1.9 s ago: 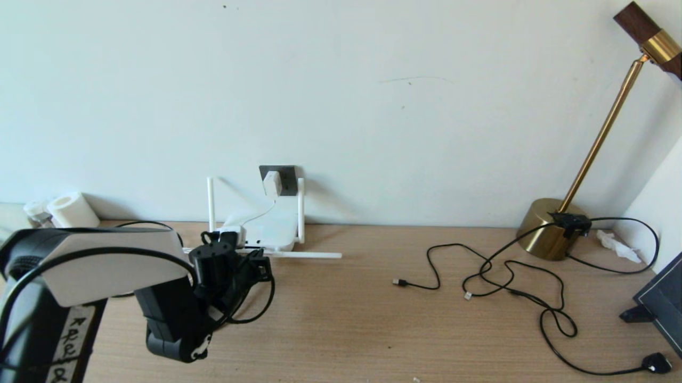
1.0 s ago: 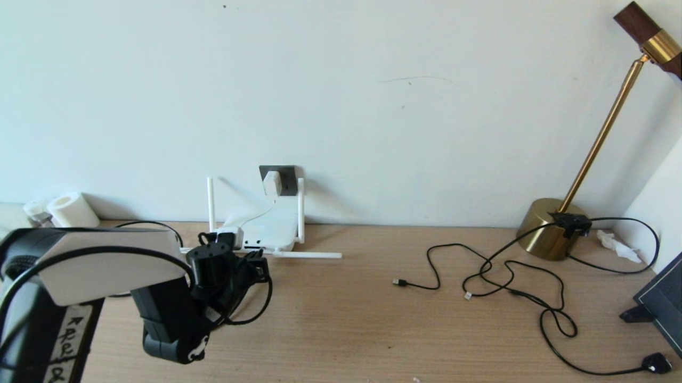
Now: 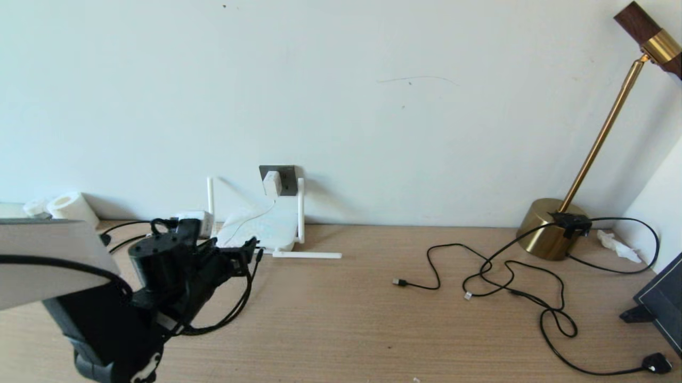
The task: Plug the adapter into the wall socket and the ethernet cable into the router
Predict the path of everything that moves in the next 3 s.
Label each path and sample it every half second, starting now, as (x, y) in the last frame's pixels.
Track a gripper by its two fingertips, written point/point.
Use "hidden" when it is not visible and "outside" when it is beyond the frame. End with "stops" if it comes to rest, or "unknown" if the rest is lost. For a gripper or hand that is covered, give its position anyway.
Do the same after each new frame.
robot's left gripper: (218, 237)/(255, 239) (134, 174)/(196, 177) outside/(45, 307) outside outside outside outside

